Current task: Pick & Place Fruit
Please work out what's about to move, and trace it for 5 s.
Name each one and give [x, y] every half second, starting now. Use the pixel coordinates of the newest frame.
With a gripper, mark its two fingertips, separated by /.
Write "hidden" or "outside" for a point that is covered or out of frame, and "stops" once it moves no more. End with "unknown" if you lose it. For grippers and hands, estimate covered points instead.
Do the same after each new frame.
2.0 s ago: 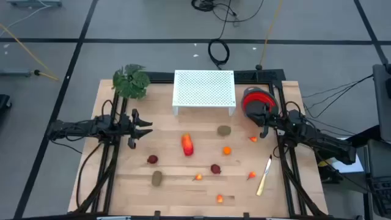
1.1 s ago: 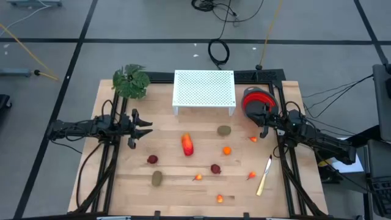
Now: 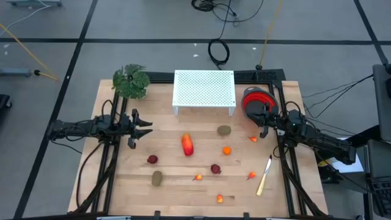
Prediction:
robot's right gripper: [246, 116]/[246, 116] [246, 116]/[246, 116] [246, 116]/[246, 116] [246, 116]/[246, 116] [246, 115]/[246, 115] [246, 115]/[246, 115] [247, 114]/[247, 114] [257, 103]/[257, 103] [269, 104]/[269, 104] [273, 106]/[277, 104] [276, 111]/[285, 110]

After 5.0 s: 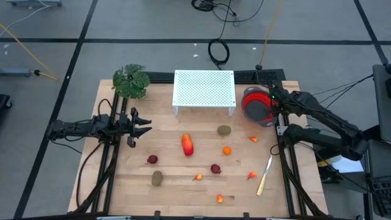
red and gray colander: [260, 106] [260, 106] [259, 106] [255, 106] [257, 103] [264, 92] [249, 83] [234, 75] [219, 79] [204, 82] [197, 83]
robot's left gripper: [152, 123]/[152, 128] [152, 123]/[152, 128] [152, 123]/[152, 128] [152, 122]/[151, 128] [148, 119]/[147, 125] [144, 117]/[143, 122] [144, 114]/[143, 118] [144, 114]/[143, 118] [144, 112]/[143, 117] stops
robot's right gripper: [276, 111]/[285, 110] [275, 114]/[283, 114] [272, 111]/[278, 112] [274, 108]/[275, 108] [276, 105]/[277, 106] [281, 93]/[282, 93] [273, 73]/[273, 73] [251, 76]/[251, 76] [237, 76]/[237, 76] [222, 74]/[222, 74] [212, 72]/[212, 72]

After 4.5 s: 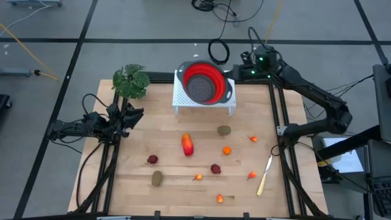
red and gray colander: [204, 82] [197, 83] [191, 83] [190, 82] [190, 80] [189, 76] [186, 79] [186, 80] [188, 79] [187, 81] [186, 82]
robot's left gripper: [144, 110]/[143, 114] [145, 111]/[144, 115] [146, 109]/[145, 112] [151, 102]/[152, 105] [165, 93]/[168, 96] [169, 88]/[173, 90] [170, 88]/[173, 89] [169, 87]/[173, 88] [170, 89]/[173, 89] [171, 87]/[174, 87] [174, 88]/[175, 88]
robot's right gripper: [222, 74]/[222, 74] [212, 72]/[212, 72] [207, 74]/[207, 74] [207, 74]/[207, 74] [207, 71]/[207, 71] [210, 67]/[210, 67] [205, 68]/[205, 68] [204, 70]/[204, 70] [207, 68]/[208, 68] [205, 70]/[205, 70] [203, 73]/[204, 72]

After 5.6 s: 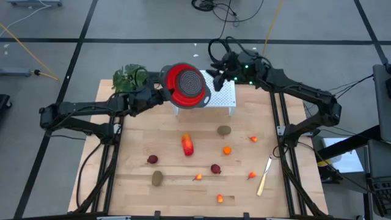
robot's left gripper: [174, 90]/[174, 90] [175, 89]/[175, 89] [176, 90]/[176, 90] [178, 87]/[178, 87] [174, 89]/[174, 89] [173, 87]/[173, 87] [171, 85]/[171, 85] [171, 81]/[171, 81] [174, 85]/[174, 85] stops
robot's right gripper: [208, 70]/[212, 65] [228, 68]/[230, 65] [229, 81]/[229, 81] [237, 95]/[237, 95] [239, 98]/[239, 98] stops

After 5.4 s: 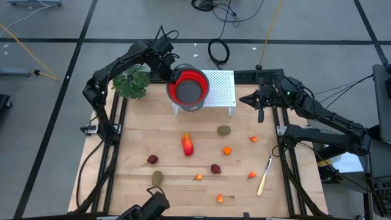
robot's left gripper: [175, 84]/[175, 84] [175, 85]/[175, 85] [175, 81]/[178, 82] [173, 78]/[176, 79] [163, 68]/[168, 69] [156, 76]/[158, 77] [166, 94]/[166, 94] [175, 117]/[175, 118] [176, 130]/[177, 130] [175, 132]/[175, 132] [175, 133]/[175, 133]
robot's right gripper: [239, 99]/[239, 99] [239, 99]/[239, 99] [239, 99]/[239, 99] [239, 99]/[239, 99] [239, 99]/[239, 99] [239, 99]/[239, 99] [240, 100]/[240, 100] [248, 103]/[248, 103] [248, 109]/[248, 109] [242, 116]/[242, 116] [242, 122]/[242, 122]

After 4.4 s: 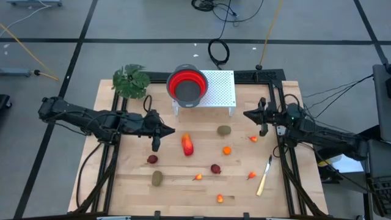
robot's left gripper: [175, 131]/[175, 131] [175, 133]/[175, 133] [178, 137]/[178, 137] [187, 137]/[187, 137] [188, 141]/[188, 141] [189, 140]/[190, 140] [185, 139]/[192, 139] [182, 140]/[196, 138] [185, 141]/[198, 140] [189, 139]/[200, 139] [183, 142]/[194, 141]
robot's right gripper: [243, 113]/[243, 113] [242, 121]/[242, 121] [246, 121]/[246, 121] stops

